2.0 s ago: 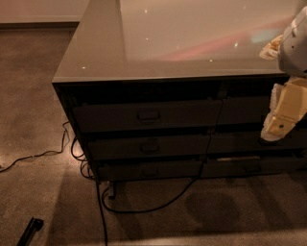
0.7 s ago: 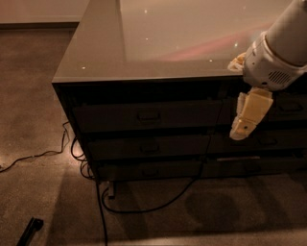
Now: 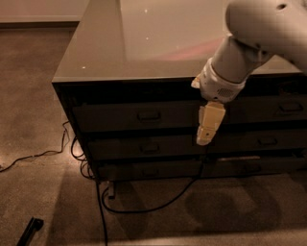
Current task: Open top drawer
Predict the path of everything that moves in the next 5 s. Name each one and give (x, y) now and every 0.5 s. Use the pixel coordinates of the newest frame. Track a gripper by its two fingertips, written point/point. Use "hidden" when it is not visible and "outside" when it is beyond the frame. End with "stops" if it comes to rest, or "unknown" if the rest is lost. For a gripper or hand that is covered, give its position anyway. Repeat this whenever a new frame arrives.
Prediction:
robot gripper: (202, 143)/(193, 85) (195, 143)/(189, 89) (189, 143)/(185, 93) (185, 140)/(183, 93) (181, 137)/(180, 93) (177, 136)/(177, 94) (173, 136)/(173, 96) (168, 137)/(168, 99) (165, 138)/(165, 101) (164, 139)/(165, 102) (166, 137)/(166, 104)

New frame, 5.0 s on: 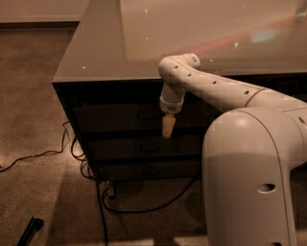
gray drawer with metal handle: (148, 115) (148, 118) (149, 123) (149, 120) (149, 119) (149, 121) (149, 126) (149, 130) stops
green snack bag: hidden hidden (148, 96) (148, 92) hidden hidden (149, 99) (149, 104) (149, 108) stops
robot gripper: (166, 137)/(166, 104) (167, 131)/(168, 115) (168, 132)/(169, 121) (167, 128)/(168, 117) (168, 138)/(169, 114) (171, 150)/(171, 114) (175, 153)/(175, 120) (177, 148)/(177, 129) (178, 147)/(178, 135) (178, 145)/(178, 132) (179, 159)/(179, 131)

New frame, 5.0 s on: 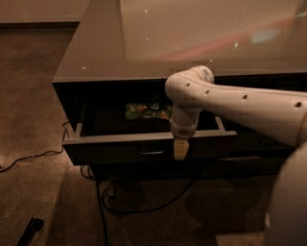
gray drawer with metal handle: (150, 132) (150, 135) (150, 135) (150, 136) (151, 141) (151, 147) stops
green snack bag: (149, 107) (149, 111) (149, 112) (150, 113) (150, 119) (150, 125) stops
robot gripper: (179, 159)/(179, 131) (184, 178)/(184, 135) (185, 178)/(185, 136) (184, 170)/(185, 140) (187, 163)/(187, 150) (189, 171)/(189, 157) (189, 172)/(189, 157) (193, 180)/(191, 153) (195, 186)/(192, 151) (197, 189)/(193, 149) (198, 193)/(194, 147)

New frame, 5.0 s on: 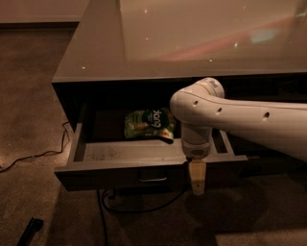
robot gripper: (198, 193)/(194, 147) (199, 181)/(196, 147) (200, 169)/(199, 147) (200, 158)/(198, 147) (200, 155)/(198, 147) (199, 153)/(198, 145) (198, 148)/(197, 142) (192, 145)/(191, 139) (188, 145)/(188, 139) (186, 148)/(186, 142) (189, 154)/(188, 148)

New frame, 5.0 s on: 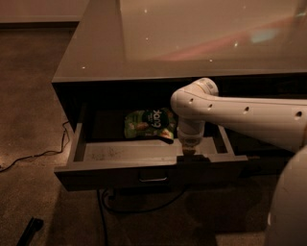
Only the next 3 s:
gray drawer with metal handle: (151, 145) (151, 149) (152, 152) (152, 156) (152, 159) (153, 162) (153, 162)
green snack bag: (150, 124) (151, 128) (151, 133) (151, 137) (151, 142) (152, 145) (152, 145)
robot gripper: (189, 154)/(188, 148) (190, 160)/(189, 154) (191, 165)/(191, 159) (192, 170)/(192, 165) (193, 175)/(192, 170) (193, 179)/(192, 173) (193, 179)/(193, 173)

